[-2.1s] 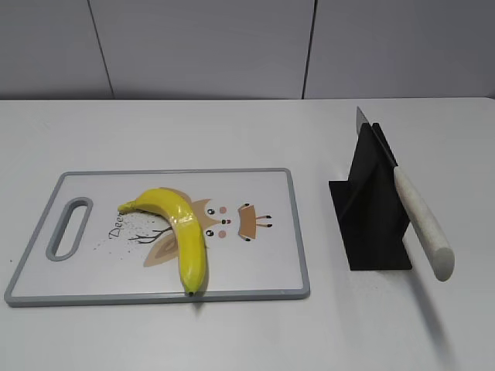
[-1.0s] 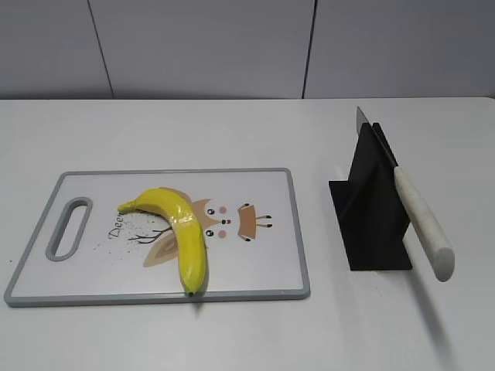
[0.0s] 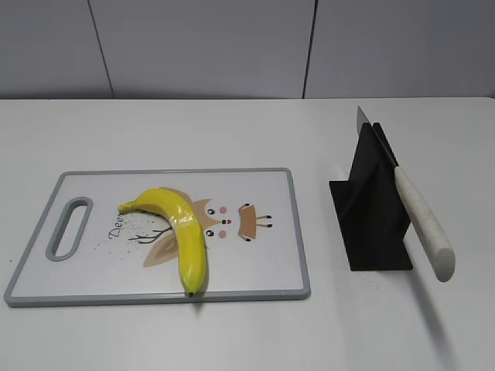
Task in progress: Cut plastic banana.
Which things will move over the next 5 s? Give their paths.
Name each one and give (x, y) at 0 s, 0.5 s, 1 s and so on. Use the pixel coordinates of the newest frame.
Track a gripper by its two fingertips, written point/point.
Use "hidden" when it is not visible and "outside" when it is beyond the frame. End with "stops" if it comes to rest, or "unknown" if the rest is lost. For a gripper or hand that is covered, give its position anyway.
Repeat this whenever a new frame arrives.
white-handled knife: (400, 182) (400, 182) (400, 182) (400, 182) (400, 182) (407, 169) (411, 148) (396, 121) (357, 96) (317, 71) (255, 87)
robot's right gripper: outside (450, 208)/outside (398, 225)/(450, 219) (390, 257)/(435, 251) (402, 255)/(421, 253) (410, 225)/(430, 224) (422, 168)/(442, 168) (417, 132)/(436, 129) (384, 98)/(399, 92) (347, 70)/(358, 60) (300, 114)/(304, 101)

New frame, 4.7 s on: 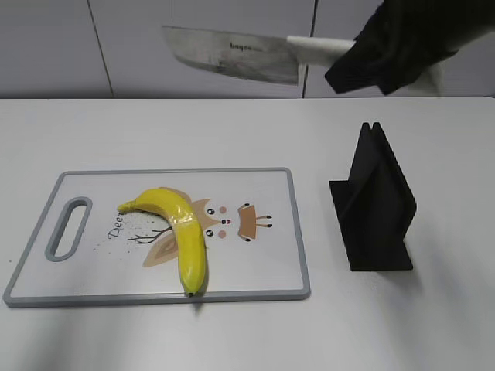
white-handled knife: (300, 60) (220, 109) (198, 106) (194, 104) (199, 149) (209, 202) (211, 209) (203, 156) (195, 106) (198, 108) (238, 105)
robot's left gripper: outside outside/(51, 50) (96, 77)/(94, 117) (105, 113)/(104, 123) (118, 157)/(117, 158) (146, 216)/(146, 216) (148, 219)/(148, 219) (127, 177)/(127, 177) (90, 116)/(90, 116) (89, 108)/(89, 114) (76, 10)/(96, 69)
robot's right gripper: (332, 84)/(341, 73) (280, 122)/(282, 109) (260, 112)/(260, 99) (256, 115)/(256, 102) (264, 163)/(263, 152) (274, 229)/(272, 219) (276, 230)/(274, 220) (270, 179)/(268, 168) (271, 116)/(269, 103) (271, 115)/(268, 102) (281, 117)/(280, 104)

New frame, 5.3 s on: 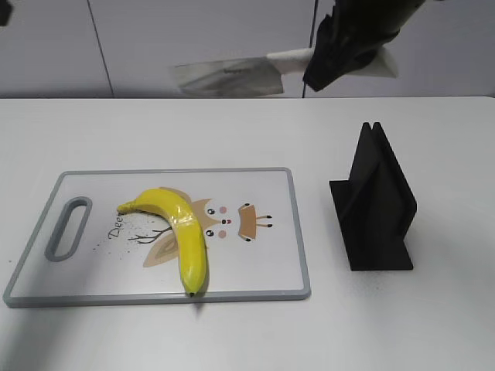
white-handled knife: (285, 71) (322, 40) (389, 56) (436, 93) (438, 121) (422, 143) (410, 160) (403, 171) (399, 175) stops
robot's right gripper: (309, 82)/(317, 73) (333, 52)/(347, 49) (401, 73)/(420, 74) (460, 134)/(480, 135) (451, 143)/(471, 144) (426, 162)/(445, 162) (410, 185)/(428, 185) (395, 192)/(441, 194) (408, 182)/(471, 179) outside outside

